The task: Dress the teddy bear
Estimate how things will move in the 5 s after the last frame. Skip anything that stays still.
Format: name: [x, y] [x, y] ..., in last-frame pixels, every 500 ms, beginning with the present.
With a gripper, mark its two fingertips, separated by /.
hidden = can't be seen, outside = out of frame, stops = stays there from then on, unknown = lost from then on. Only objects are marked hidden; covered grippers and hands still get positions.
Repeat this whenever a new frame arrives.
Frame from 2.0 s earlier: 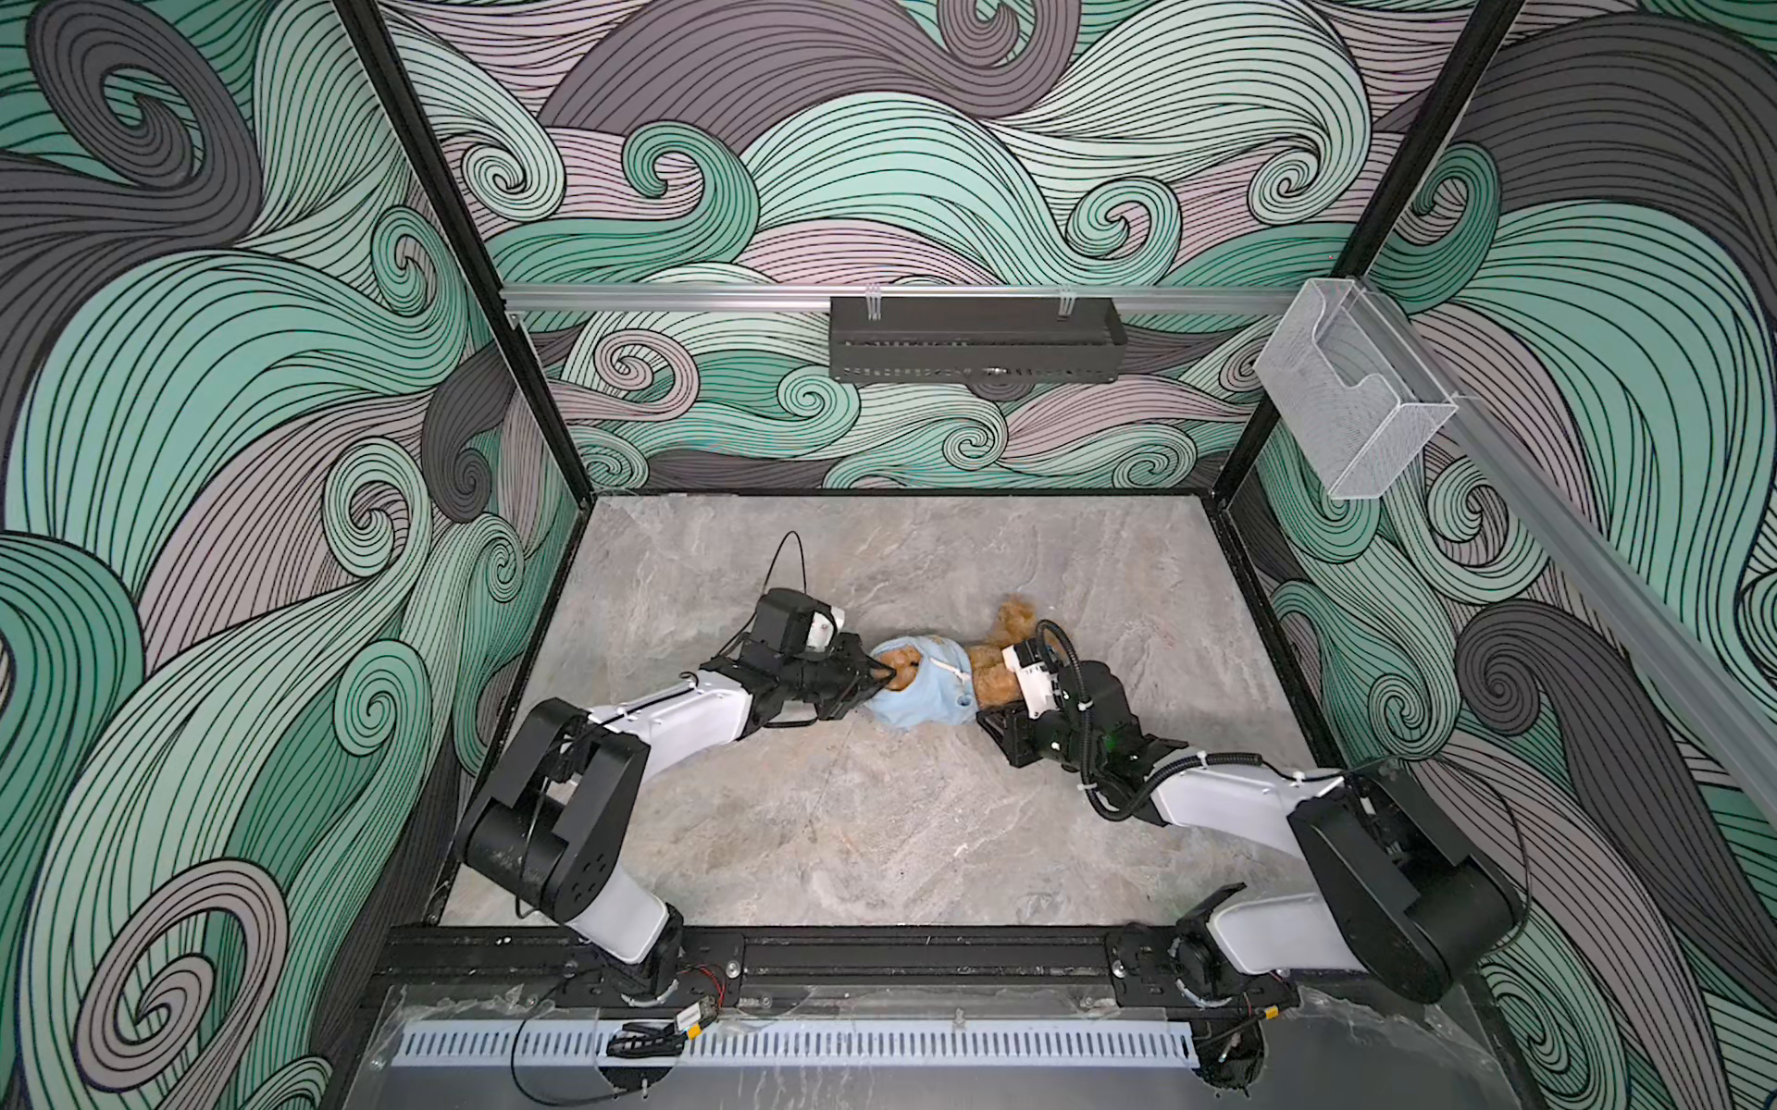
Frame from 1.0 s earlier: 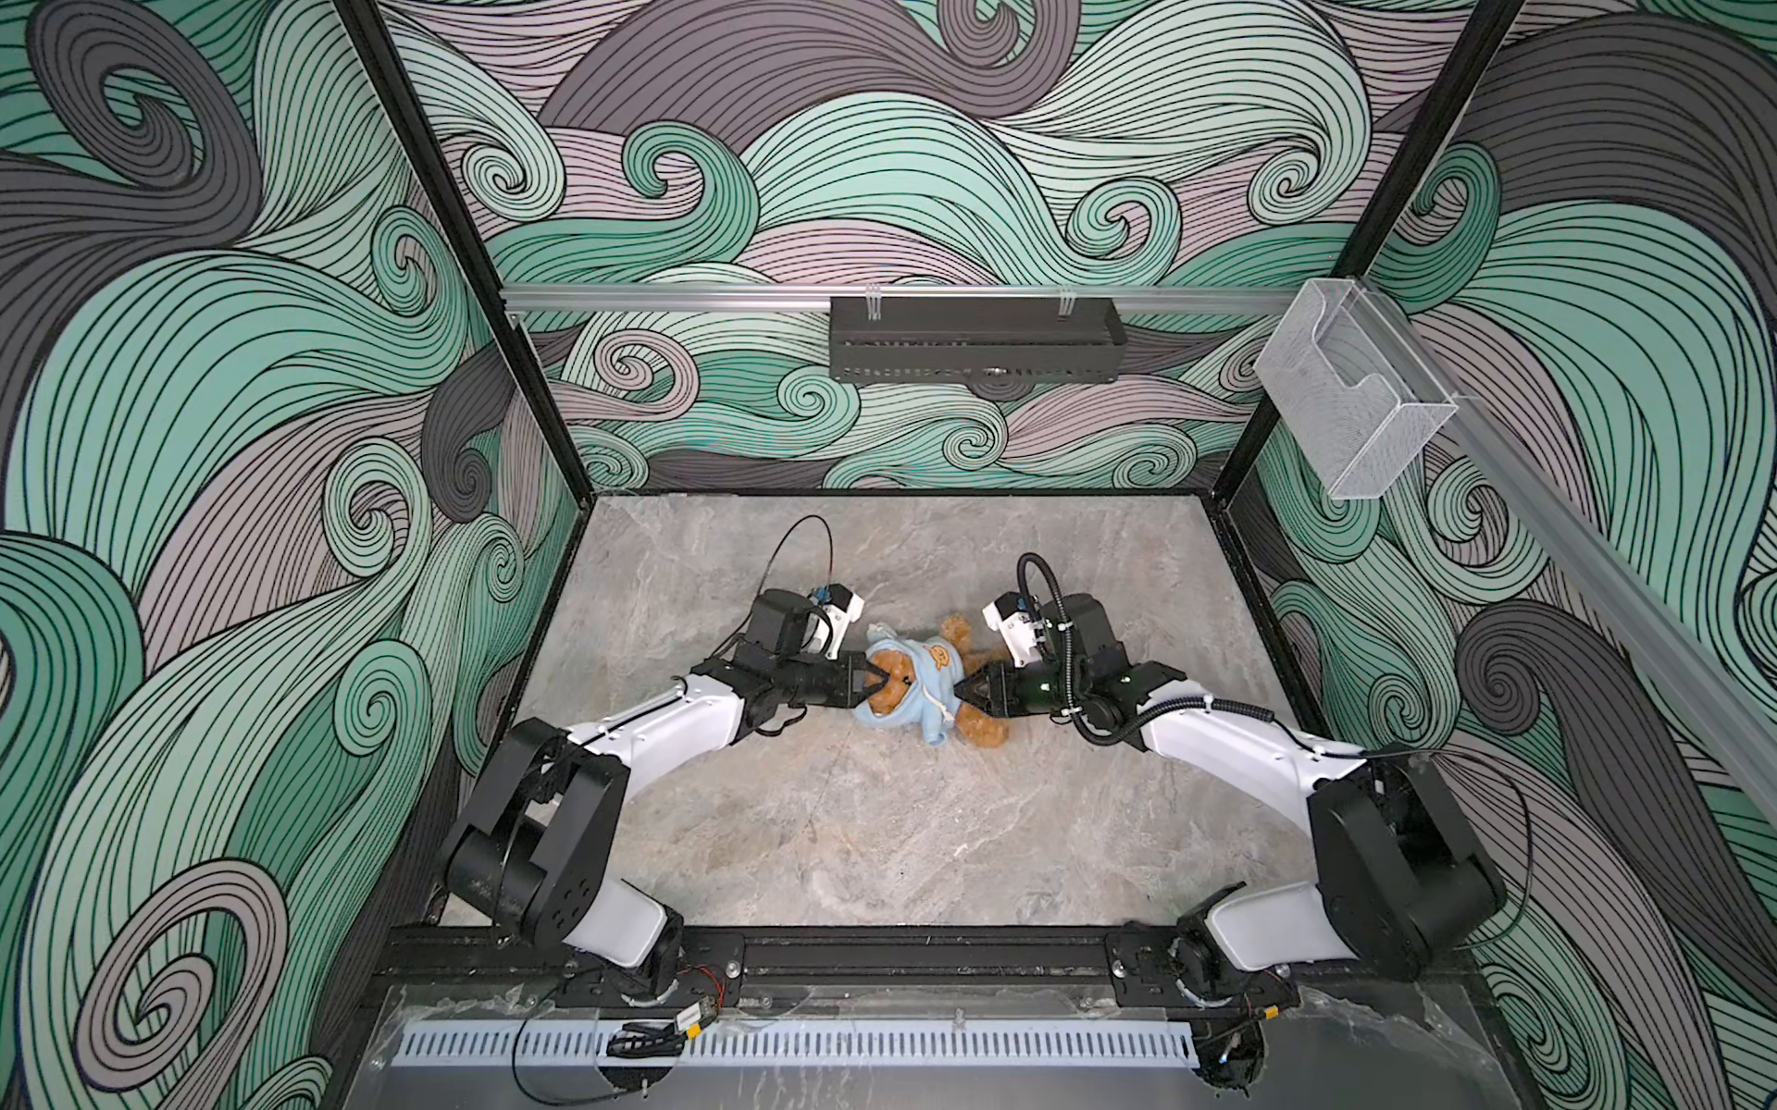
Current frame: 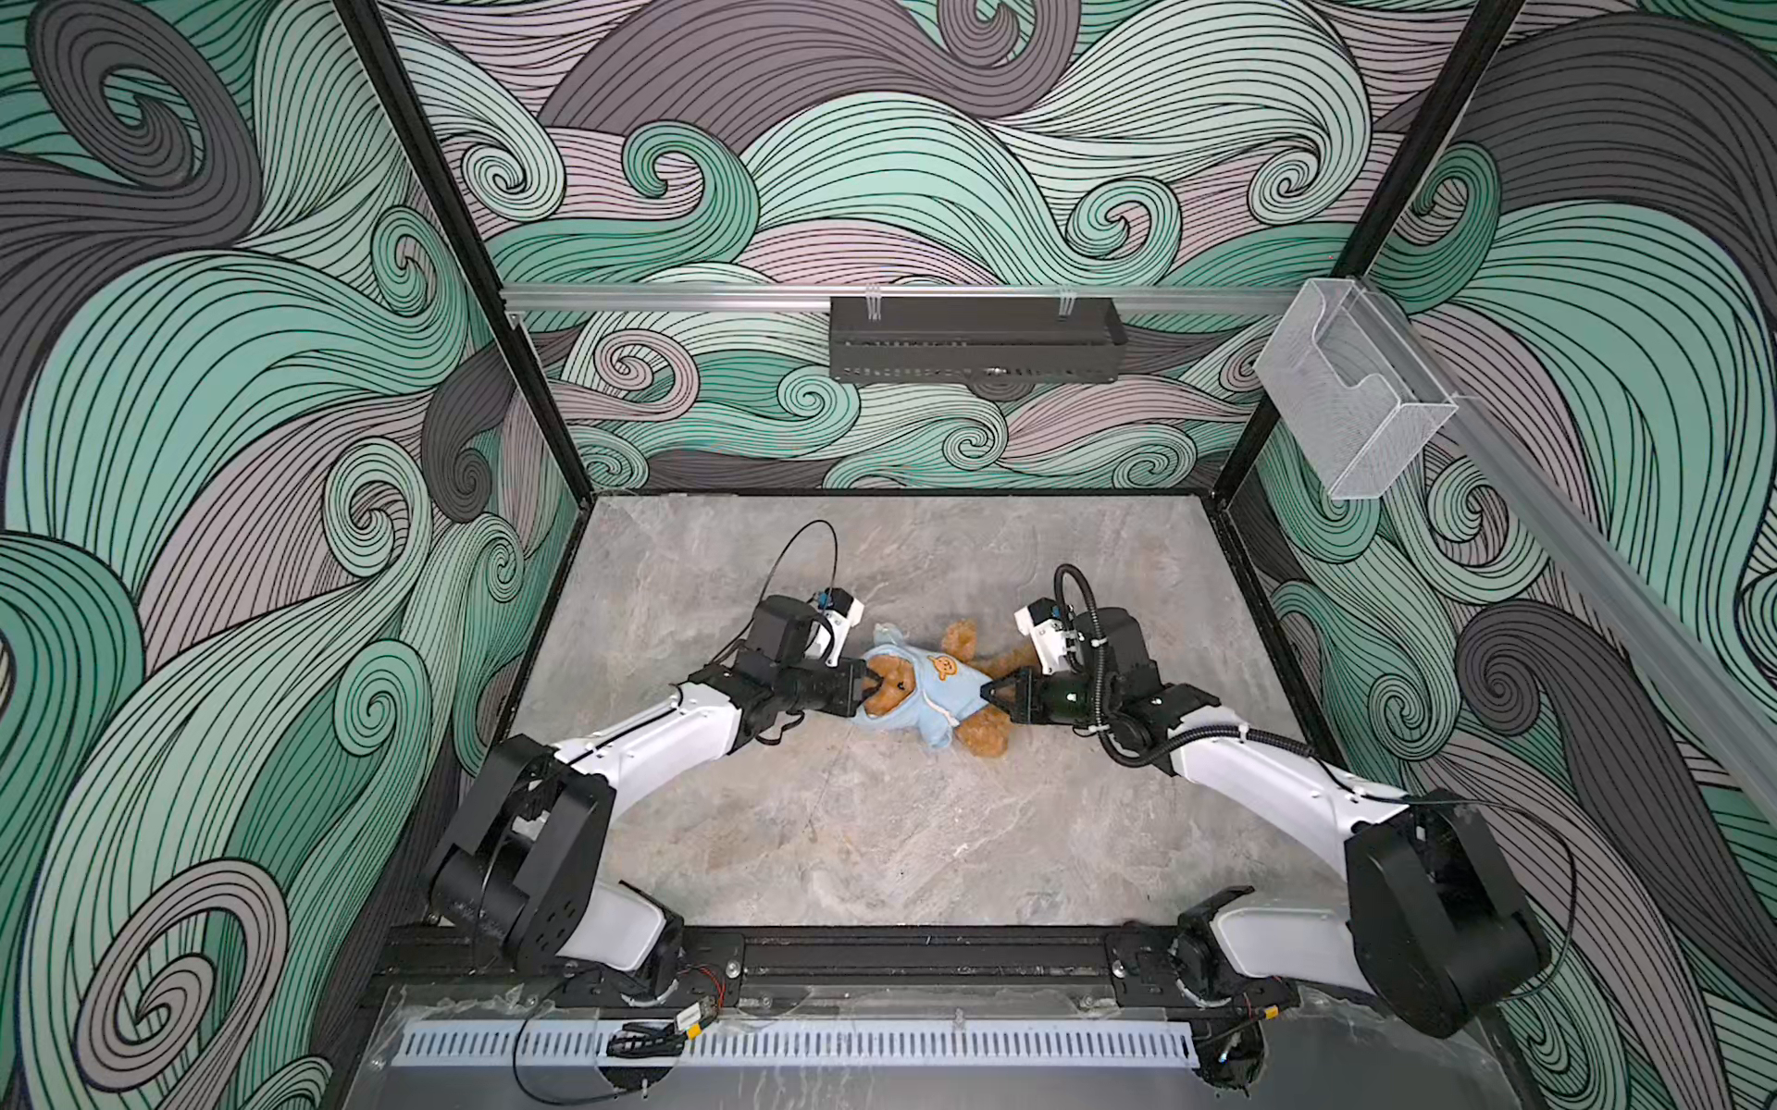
brown teddy bear: [947, 683] [955, 691] [977, 712] [986, 717] [990, 722] [995, 724] stops
light blue hoodie: [919, 688] [927, 697] [935, 693] [942, 692] [947, 697] [964, 701] [963, 700] [961, 707] stops
robot's left gripper: [875, 681]/[877, 682] [875, 690]/[877, 690] [896, 683]/[897, 685] [905, 684]/[906, 687] [907, 691]/[908, 694] [918, 705]/[919, 708] stops
robot's right gripper: [984, 690]/[985, 690] [1002, 714]/[1002, 714] [992, 660]/[1009, 658] [976, 662]/[985, 662] [969, 674]/[974, 674] [1044, 679]/[1044, 679] [1023, 650]/[1044, 646] [925, 677]/[946, 645] [929, 670]/[932, 667] [943, 655]/[950, 650] [933, 693]/[951, 665]

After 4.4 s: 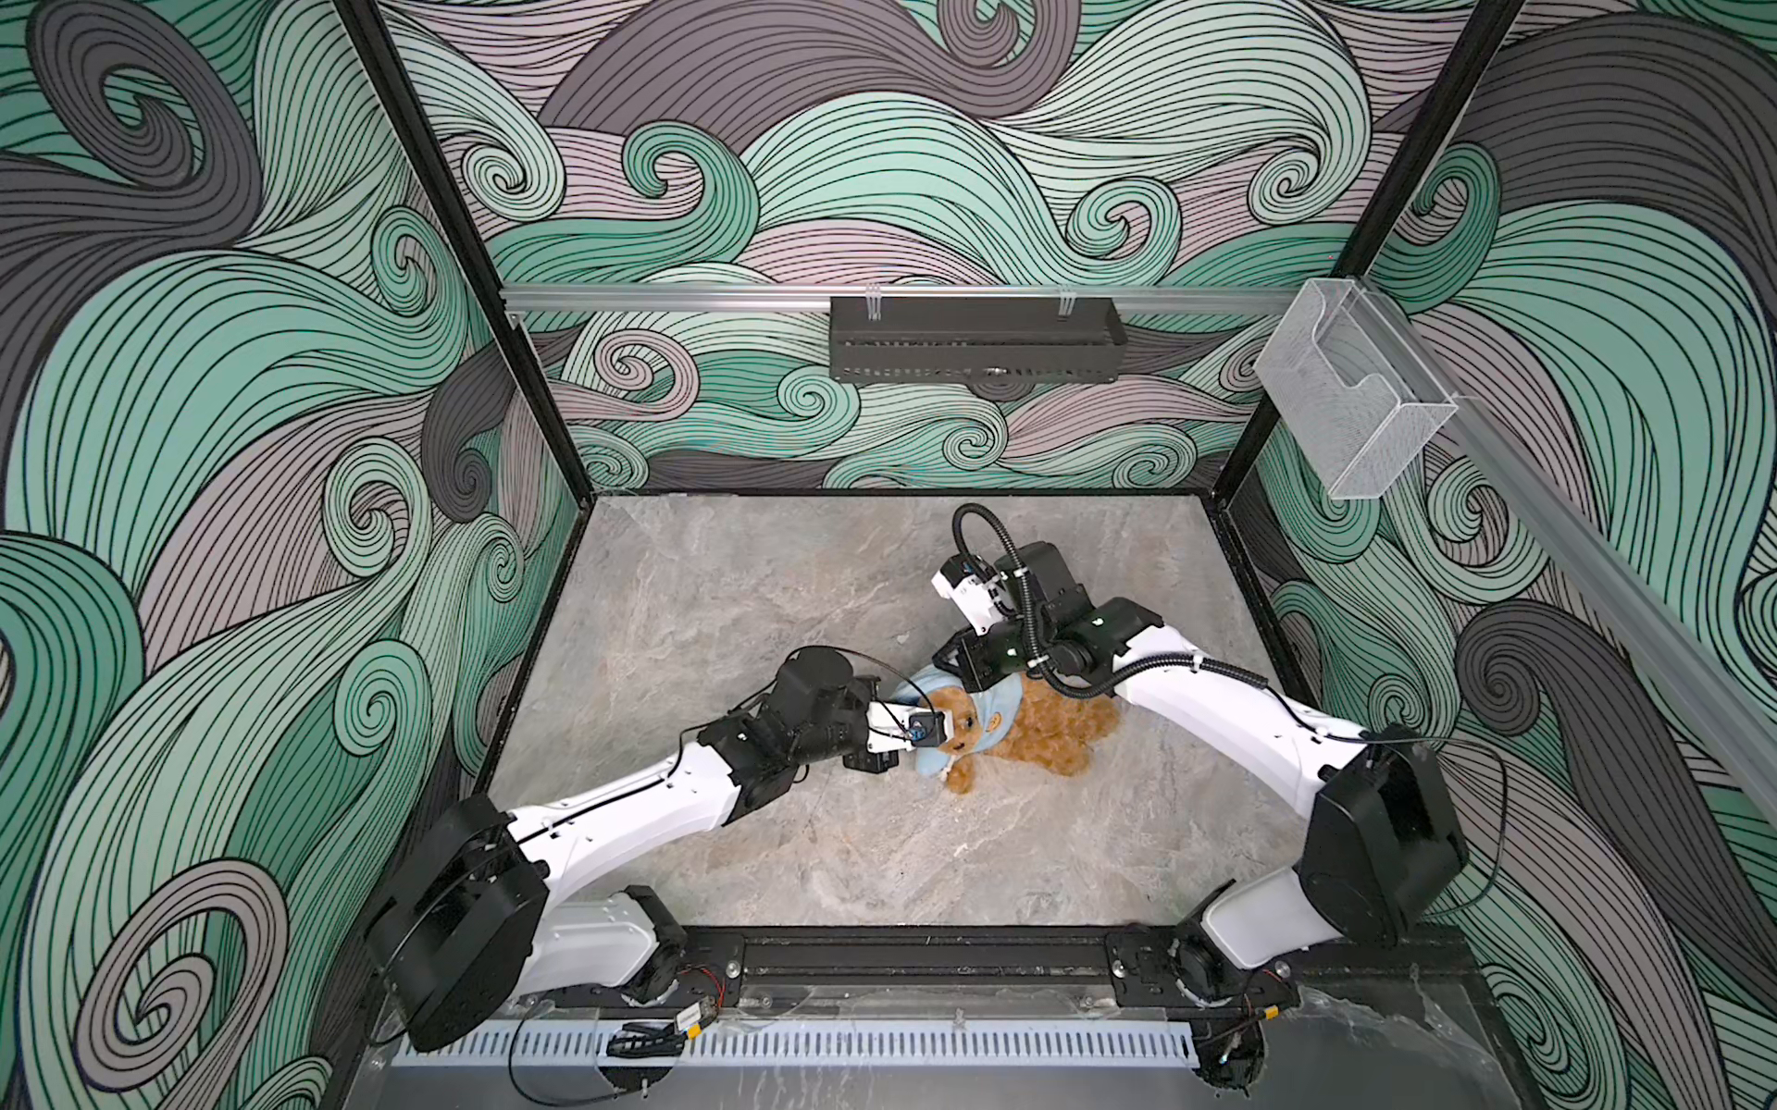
brown teddy bear: [1008, 724] [1008, 724] [1008, 724] [1010, 724] [1013, 724] [956, 675] [921, 644] [924, 644] [925, 648] [935, 660] [945, 692]
light blue hoodie: [961, 713] [961, 716] [961, 718] [967, 720] [975, 721] [941, 689] [923, 671] [929, 669] [928, 667] [935, 674] [943, 697]
robot's left gripper: [924, 711]/[924, 713] [925, 713]/[925, 716] [923, 718]/[923, 721] [925, 711]/[925, 714] [931, 708]/[932, 711] [888, 669]/[891, 671] [877, 666]/[880, 665] [890, 665]/[892, 663] [876, 655]/[878, 653] [883, 670]/[886, 667] [879, 702]/[909, 677]
robot's right gripper: [937, 659]/[939, 658] [936, 682]/[955, 656] [932, 685]/[941, 673] [942, 664]/[943, 663] [973, 661]/[975, 660] [979, 621]/[1006, 610] [916, 720]/[942, 704] [910, 707]/[921, 703] [953, 713]/[964, 710] [981, 656]/[997, 651] [976, 672]/[982, 672]

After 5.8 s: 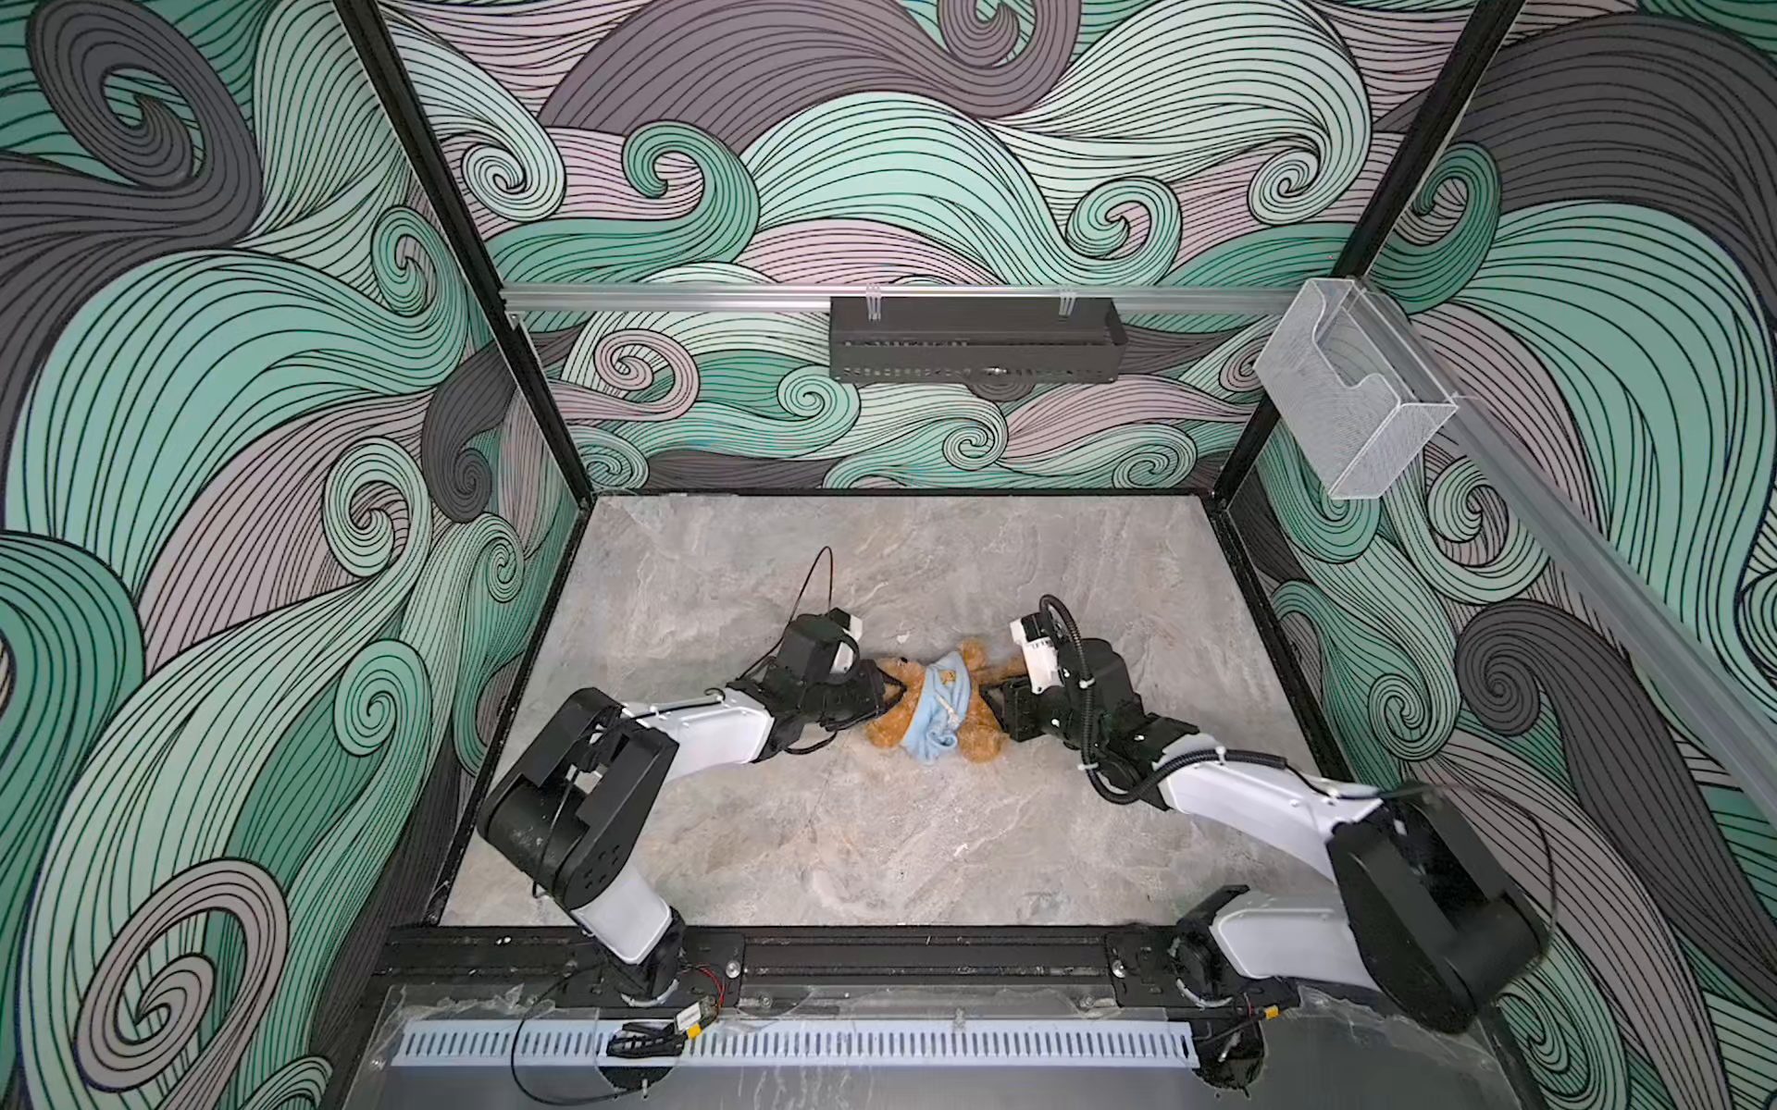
robot's left gripper: [896, 697]/[905, 693] [896, 690]/[898, 690] [892, 691]/[895, 691] [892, 691]/[895, 690] [868, 687]/[871, 686] [860, 690]/[863, 689] [854, 695]/[856, 693] [855, 690]/[858, 688] [885, 644]/[887, 644] [894, 671]/[906, 678] [874, 681]/[925, 682]
robot's right gripper: [980, 690]/[1001, 685] [967, 716]/[979, 714] [952, 720]/[961, 721] [934, 713]/[940, 714] [972, 715]/[972, 715] [998, 731]/[999, 731] [1016, 724]/[1017, 724] [1004, 723]/[1005, 723] [1012, 646]/[1029, 642] [972, 722]/[977, 722] [984, 740]/[986, 740]

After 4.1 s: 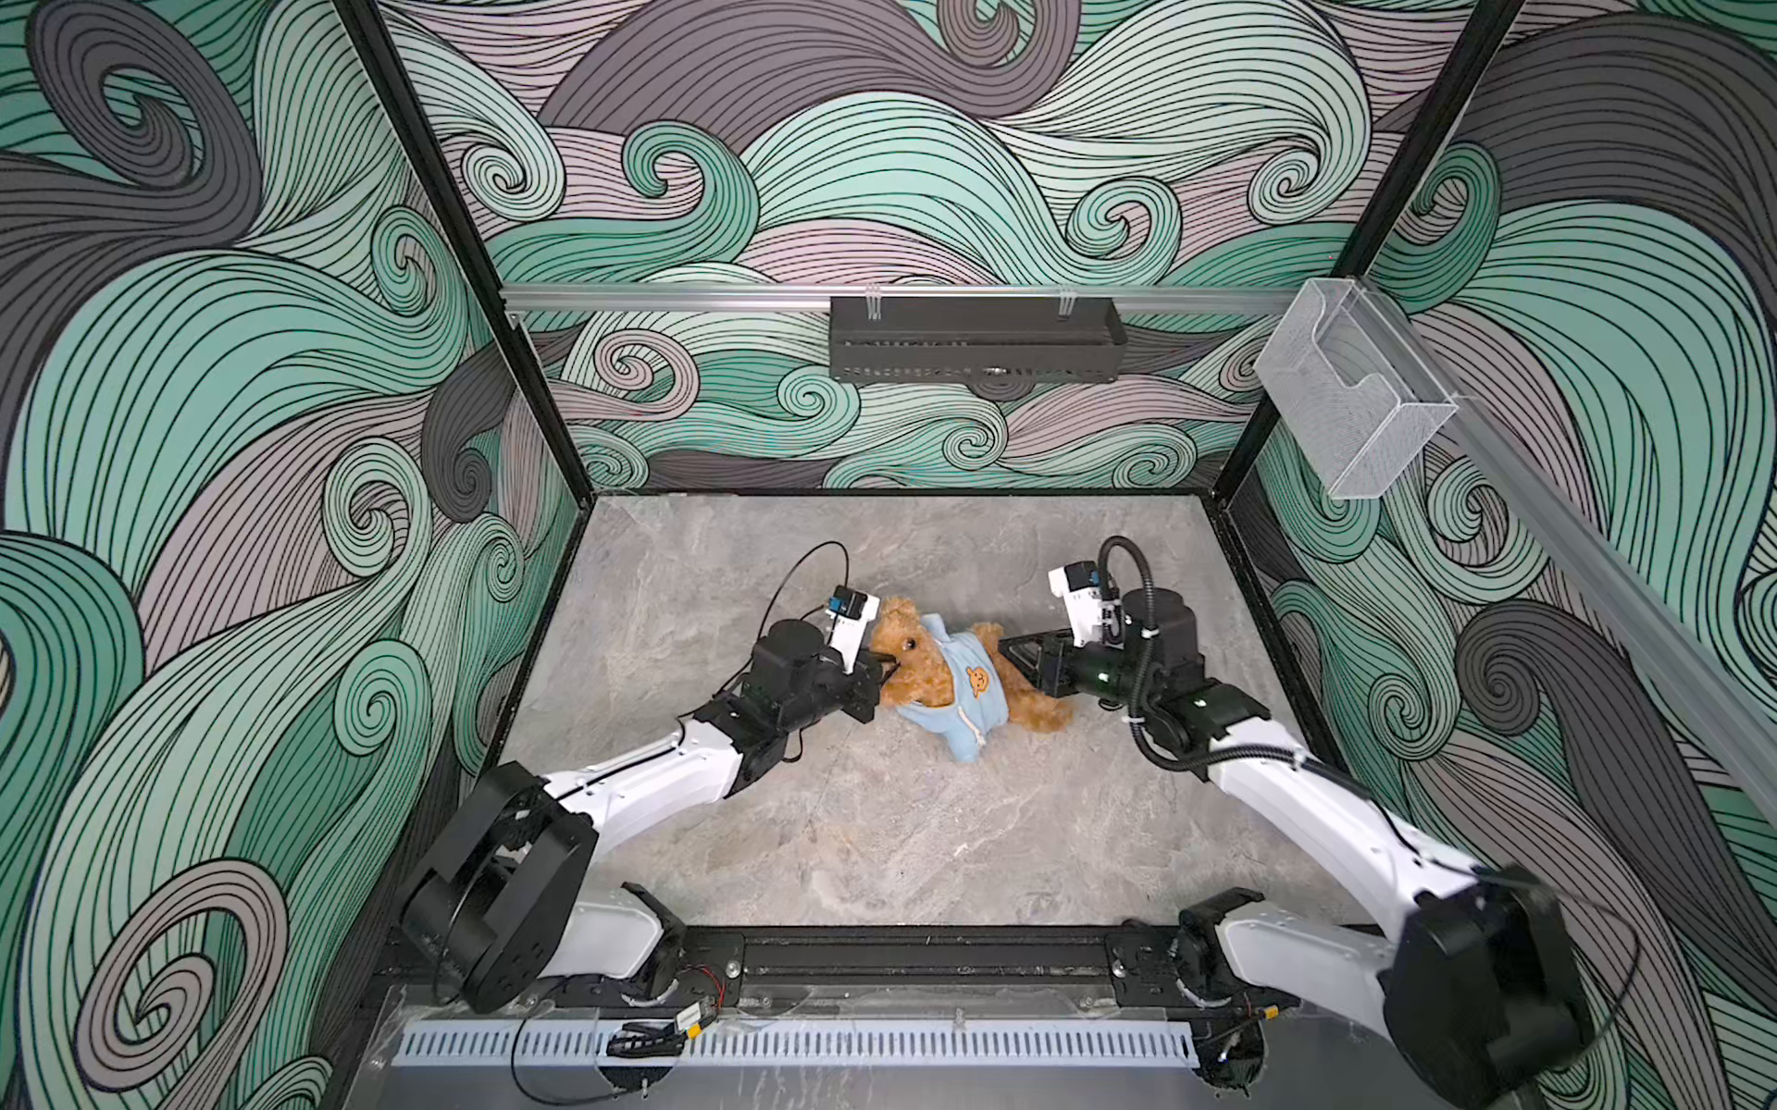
brown teddy bear: [961, 672] [963, 679] [966, 687] [971, 692] [976, 696] [977, 697] [976, 698] [975, 699] [983, 712] [965, 706] [941, 694]
light blue hoodie: [958, 685] [962, 692] [965, 698] [964, 700] [961, 702] [961, 697] [961, 690] [961, 684] [966, 694] [946, 693] [919, 688]
robot's right gripper: [999, 646]/[1012, 644] [976, 732]/[980, 732] [987, 741]/[988, 741] [991, 745]/[992, 745] [998, 686]/[1021, 680] [995, 635]/[1015, 639] [977, 653]/[992, 659] [976, 654]/[980, 655] [996, 669]/[997, 669] [1011, 664]/[1017, 665] [978, 704]/[994, 695]

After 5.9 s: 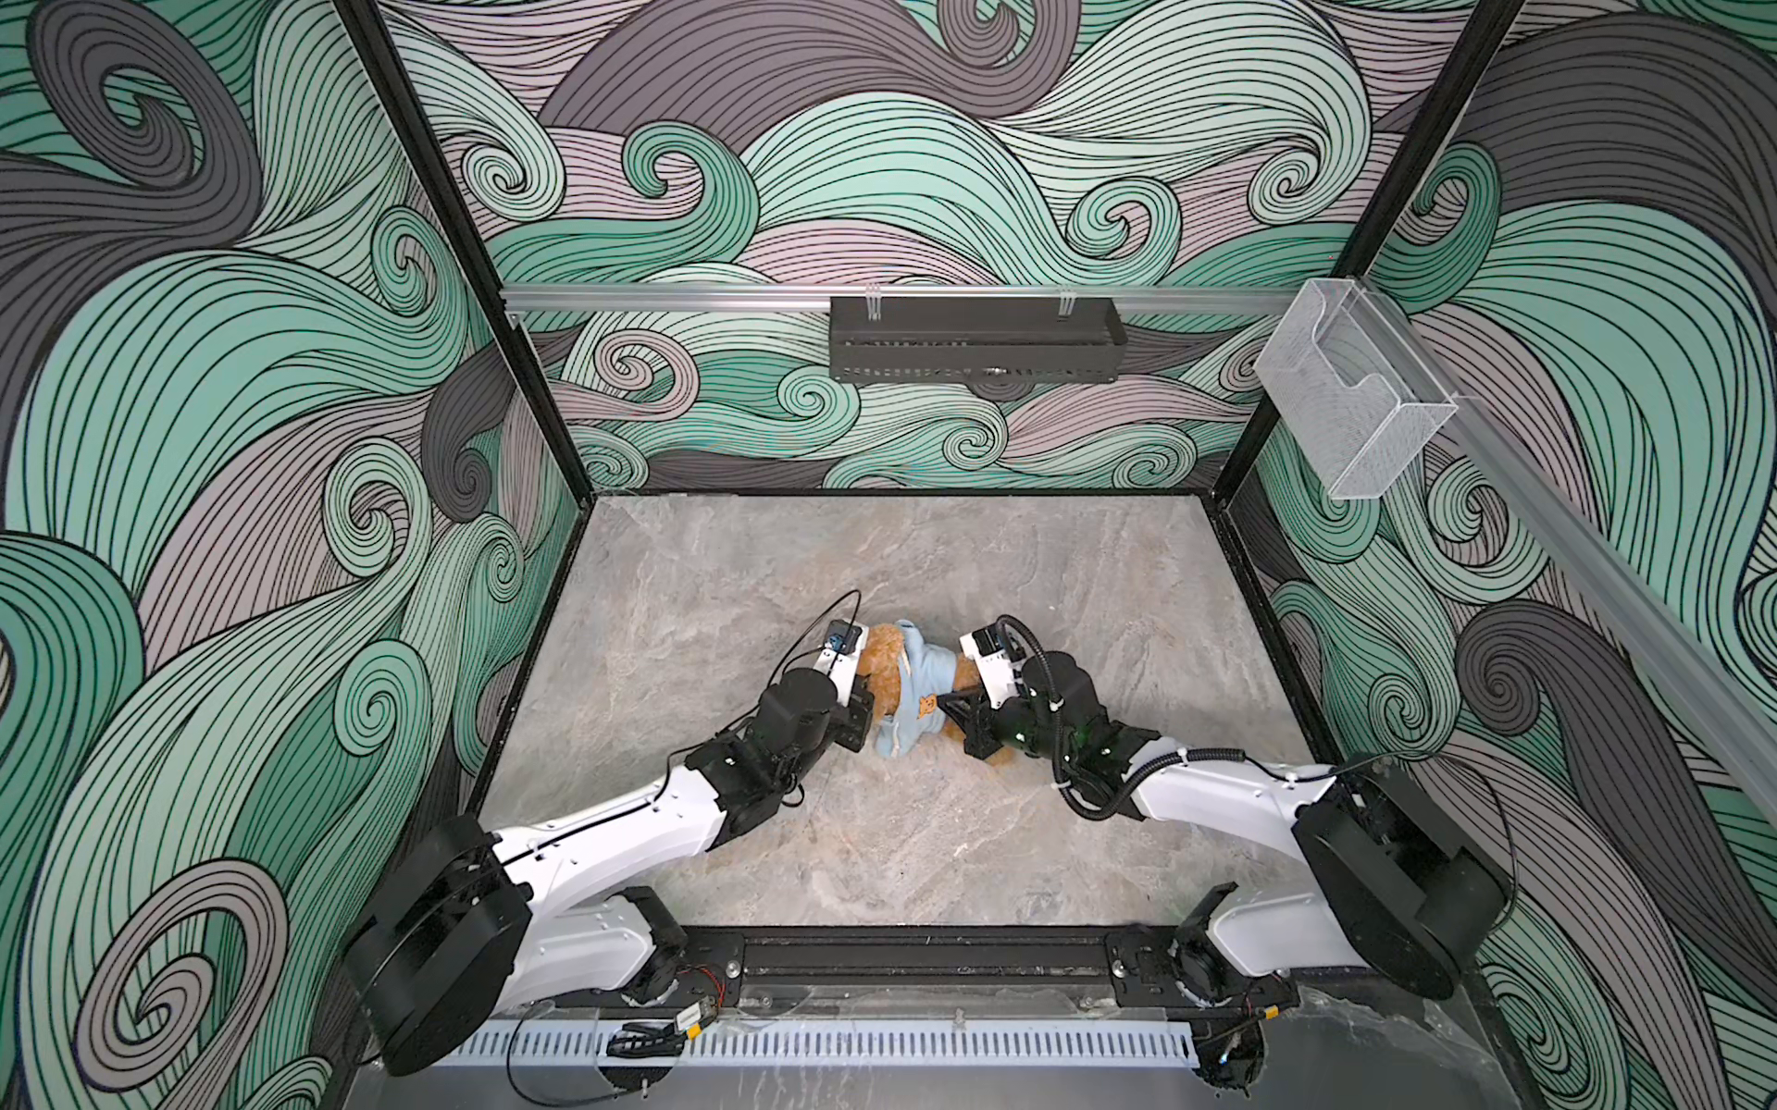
brown teddy bear: [938, 691] [919, 691] [904, 689] [913, 687] [926, 686] [933, 688] [933, 692] [924, 692] [918, 691] [920, 691] [904, 679]
robot's left gripper: [863, 670]/[867, 672] [835, 673]/[839, 673] [817, 675]/[821, 674] [836, 667]/[840, 667] [856, 665]/[859, 667] [859, 664]/[862, 666] [857, 662]/[860, 665] [828, 654]/[832, 655] [823, 651]/[827, 652] [844, 666]/[848, 667] [824, 660]/[827, 659]
robot's right gripper: [939, 700]/[940, 700] [973, 697]/[974, 697] [978, 695]/[979, 695] [963, 700]/[978, 697] [987, 631]/[999, 638] [960, 657]/[968, 665] [970, 665]/[971, 666] [996, 664]/[997, 665] [981, 673]/[984, 673] [998, 658]/[1021, 655] [960, 706]/[979, 696]

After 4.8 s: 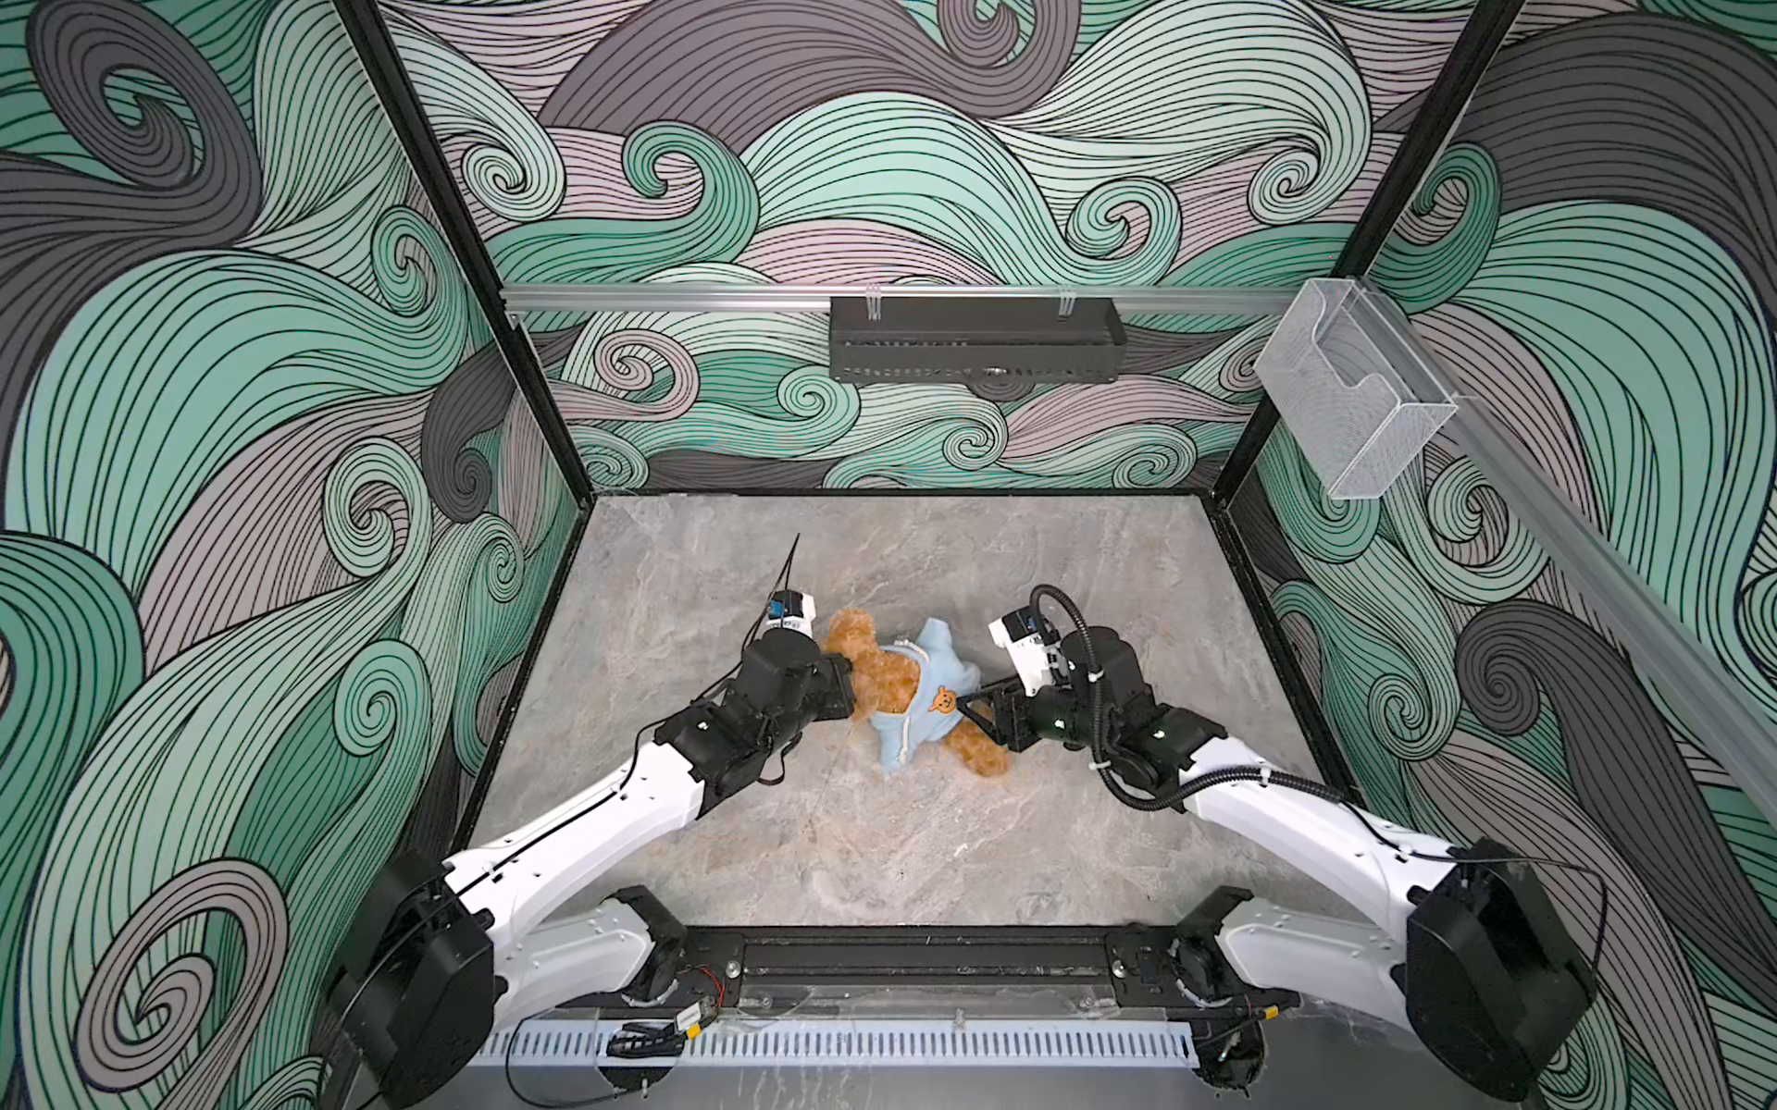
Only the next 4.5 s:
brown teddy bear: [916, 691] [907, 684] [931, 706] [940, 703] [946, 702] [950, 697] [936, 688] [933, 677] [905, 652] [904, 660]
robot's left gripper: [841, 664]/[845, 664] [834, 681]/[837, 678] [839, 710]/[875, 678] [827, 717]/[887, 725] [850, 699]/[906, 732] [878, 710]/[882, 710] [874, 719]/[878, 717] [863, 706]/[866, 704] [835, 678]/[838, 675] [839, 693]/[842, 690]
robot's right gripper: [959, 702]/[977, 693] [960, 711]/[981, 703] [976, 712]/[992, 711] [978, 712]/[993, 712] [978, 711]/[993, 710] [990, 686]/[1013, 679] [982, 727]/[992, 721] [991, 690]/[1025, 669] [960, 711]/[994, 667] [938, 705]/[965, 647]

